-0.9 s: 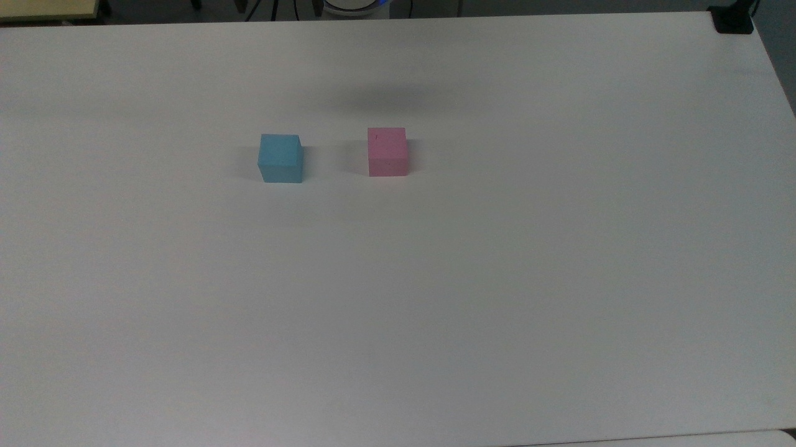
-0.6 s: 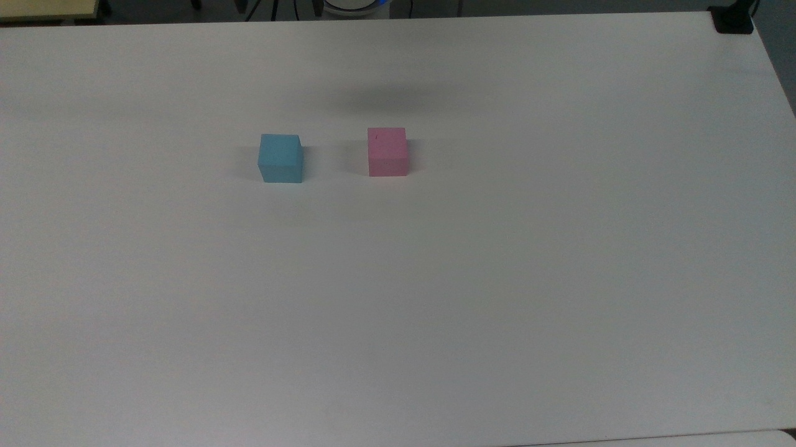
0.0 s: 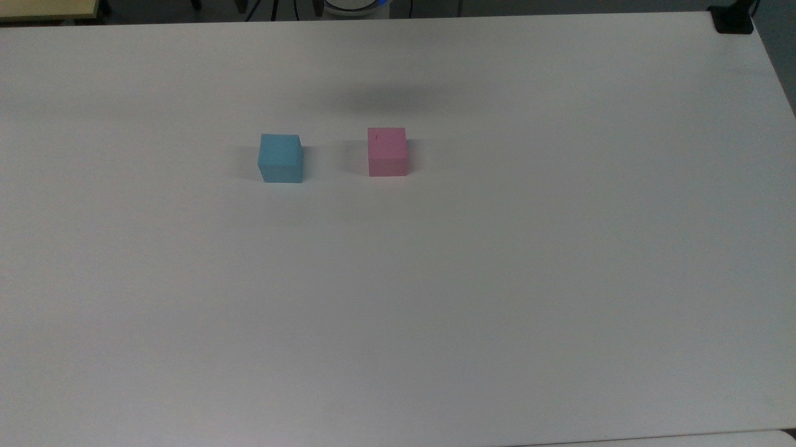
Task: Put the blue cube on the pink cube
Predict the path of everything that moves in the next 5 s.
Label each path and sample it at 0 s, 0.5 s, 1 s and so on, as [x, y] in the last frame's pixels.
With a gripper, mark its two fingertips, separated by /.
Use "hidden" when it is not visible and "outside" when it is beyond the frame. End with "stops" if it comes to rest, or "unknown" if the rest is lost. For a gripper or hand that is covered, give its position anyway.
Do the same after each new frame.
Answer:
blue cube: [281, 158] [281, 158] [281, 158] [281, 158] [281, 158] [283, 157] [300, 151] [365, 123] [386, 124] stops
gripper: [241, 17]/[314, 13] [242, 18]/[315, 14] [219, 21]/[291, 14] [216, 105]/[277, 96] [239, 157]/[296, 149] [261, 180]/[313, 175] [281, 171]/[316, 167] [349, 132]/[386, 129] [377, 130]/[413, 127] [377, 135]/[413, 132] [364, 123]/[422, 125]

